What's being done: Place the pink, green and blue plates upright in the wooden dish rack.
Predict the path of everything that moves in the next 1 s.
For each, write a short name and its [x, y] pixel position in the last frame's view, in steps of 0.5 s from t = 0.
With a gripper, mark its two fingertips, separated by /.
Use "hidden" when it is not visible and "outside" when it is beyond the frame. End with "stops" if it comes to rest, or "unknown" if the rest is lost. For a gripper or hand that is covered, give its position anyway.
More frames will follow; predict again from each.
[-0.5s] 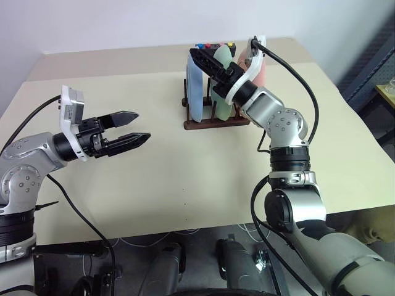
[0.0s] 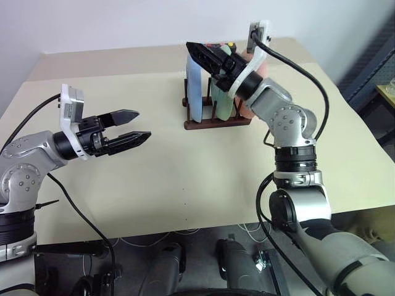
left gripper: [139, 113]/[151, 133] [149, 118]/[159, 142] [159, 131]/[162, 161]
right gripper: [197, 44]/[186, 43] [243, 86]/[230, 116] [276, 129]/[267, 169]

